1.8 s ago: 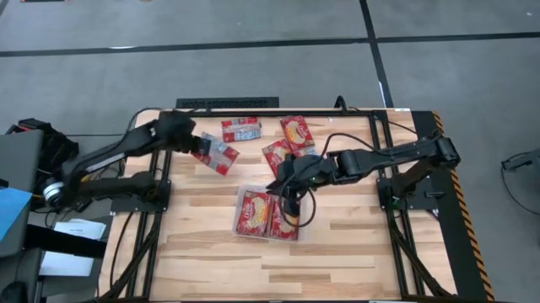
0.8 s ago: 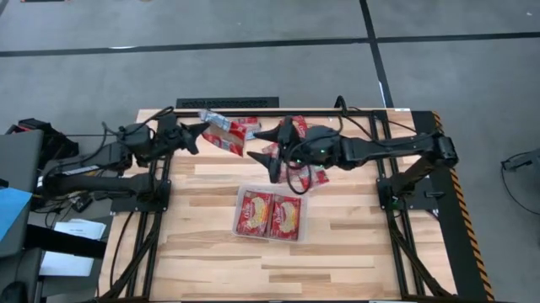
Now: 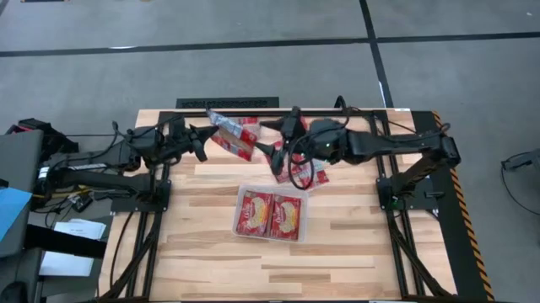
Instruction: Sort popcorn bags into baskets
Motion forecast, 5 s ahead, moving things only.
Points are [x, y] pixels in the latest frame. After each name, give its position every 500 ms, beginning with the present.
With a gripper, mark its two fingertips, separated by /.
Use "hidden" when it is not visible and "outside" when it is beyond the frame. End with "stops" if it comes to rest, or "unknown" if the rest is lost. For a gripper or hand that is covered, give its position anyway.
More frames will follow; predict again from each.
red popcorn bag: [232, 135] [244, 144] [248, 148] [249, 147] [260, 134] [285, 180] [295, 221] [294, 210] [315, 195] [342, 204] [316, 210]
robot's left gripper: [217, 125]/[217, 125] [233, 135]/[233, 135] [234, 139]/[234, 139] [235, 141]/[235, 141] [235, 144]/[240, 154] [233, 151]/[234, 161] [230, 149]/[233, 159] [228, 149]/[233, 158] [223, 139]/[230, 147] [216, 134]/[226, 140] [215, 136]/[226, 142]
robot's right gripper: [252, 142]/[261, 122] [248, 146]/[256, 127] [250, 148]/[256, 131] [251, 149]/[252, 146] [261, 138]/[261, 136] [300, 178]/[300, 176] [298, 227]/[298, 227] [288, 219]/[287, 218] [335, 197]/[335, 196] [339, 212]/[338, 212] [306, 218]/[304, 218]

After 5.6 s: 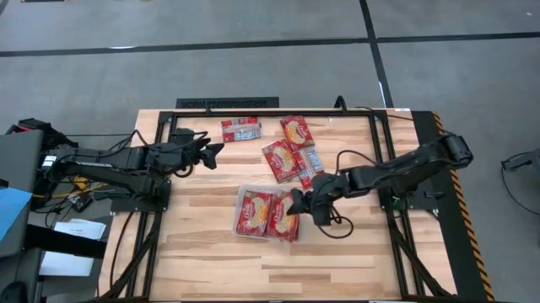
robot's right gripper: [289, 214]/[287, 214] [286, 210]/[284, 209] [287, 210]/[285, 209] [288, 211]/[286, 210] [290, 214]/[284, 211] [301, 217]/[291, 213] [315, 225]/[306, 219] [306, 219]/[305, 218] [304, 222]/[302, 220] [303, 217]/[302, 216] [302, 221]/[301, 220]

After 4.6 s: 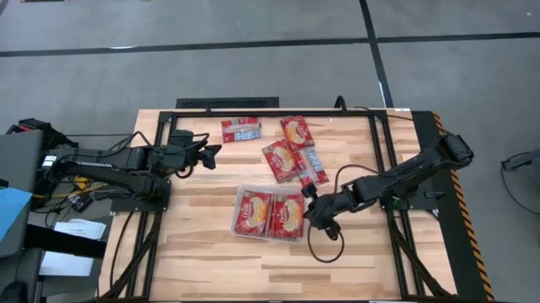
robot's left gripper: [209, 140]/[222, 145] [210, 141]/[222, 145] [214, 146]/[225, 149] [245, 160]/[256, 165] [254, 157]/[264, 158] [254, 155]/[263, 157] [249, 147]/[258, 150] [250, 150]/[259, 153] [250, 153]/[256, 155] [246, 156]/[252, 158] [245, 155]/[252, 157]
robot's right gripper: [303, 218]/[302, 216] [301, 220]/[300, 219] [298, 172]/[298, 169] [308, 164]/[316, 152] [289, 163]/[297, 153] [286, 159]/[294, 151] [282, 159]/[292, 151] [278, 163]/[287, 153] [279, 160]/[288, 151] [285, 154]/[295, 146] [281, 159]/[290, 151]

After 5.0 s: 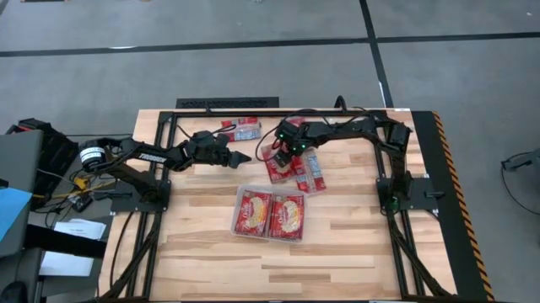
red popcorn bag: [297, 135] [293, 138] [291, 141] [290, 142] [285, 144] [285, 138] [284, 146] [289, 196] [284, 214] stops
red popcorn bag: [278, 163] [274, 165] [273, 165] [273, 165] [269, 165] stops
robot's right gripper: [281, 159]/[290, 151] [275, 163]/[284, 155] [284, 146]/[294, 139] [293, 141]/[303, 135] [289, 150]/[295, 146] [293, 138]/[293, 137] [295, 148]/[295, 148] [298, 199]/[299, 199] [292, 218]/[294, 218] [298, 208]/[312, 206] [321, 182]/[335, 180]

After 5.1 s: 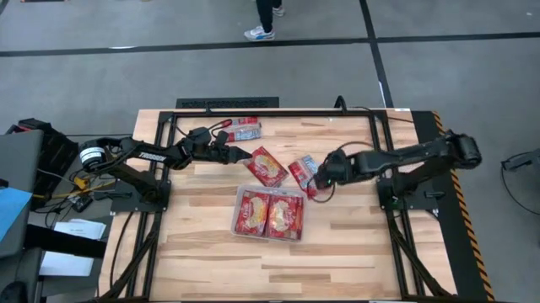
red popcorn bag: [310, 177] [309, 176] [309, 176] [308, 158] [298, 157] [273, 187] [257, 204] [250, 211] stops
robot's left gripper: [248, 156]/[252, 154] [248, 156]/[252, 156] [246, 153]/[252, 152] [246, 152]/[252, 149] [246, 150]/[251, 146] [245, 147]/[250, 143] [247, 153]/[252, 150] [246, 151]/[251, 147] [247, 143]/[249, 139] [243, 150]/[247, 147] [237, 155]/[244, 153]
robot's right gripper: [322, 179]/[335, 176] [314, 175]/[324, 170] [316, 174]/[317, 173] [315, 153]/[315, 153] [306, 154]/[306, 154] [282, 184]/[282, 184] [257, 210]/[257, 210] [258, 210]/[261, 209] [264, 192]/[273, 187] [283, 165]/[292, 158] [278, 177]/[286, 170]

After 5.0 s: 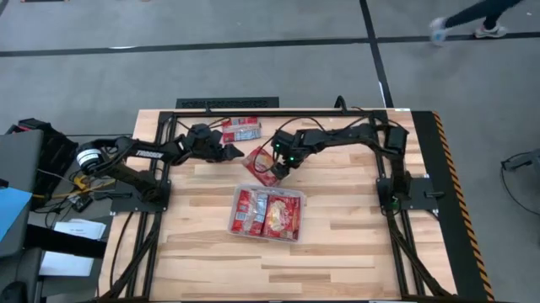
red popcorn bag: [264, 167] [261, 168] [251, 166] [251, 166] [251, 165] [250, 164] [250, 164] [250, 166] [250, 166] [251, 182] [252, 198]
robot's left gripper: [237, 155]/[244, 153] [237, 161]/[246, 159] [244, 153]/[251, 150] [240, 161]/[246, 161] [235, 168]/[237, 169] [231, 170]/[232, 170] [231, 169]/[231, 170] [231, 169]/[231, 169] [234, 168]/[235, 168] [237, 148]/[238, 148] [213, 130]/[213, 130]
robot's right gripper: [278, 177]/[286, 170] [279, 175]/[279, 175] [273, 166]/[273, 166] [270, 167]/[276, 161] [265, 166]/[272, 159] [264, 156]/[270, 148] [263, 163]/[271, 154] [259, 173]/[265, 166] [262, 167]/[262, 167] [271, 139]/[272, 139] [271, 191]/[271, 191]

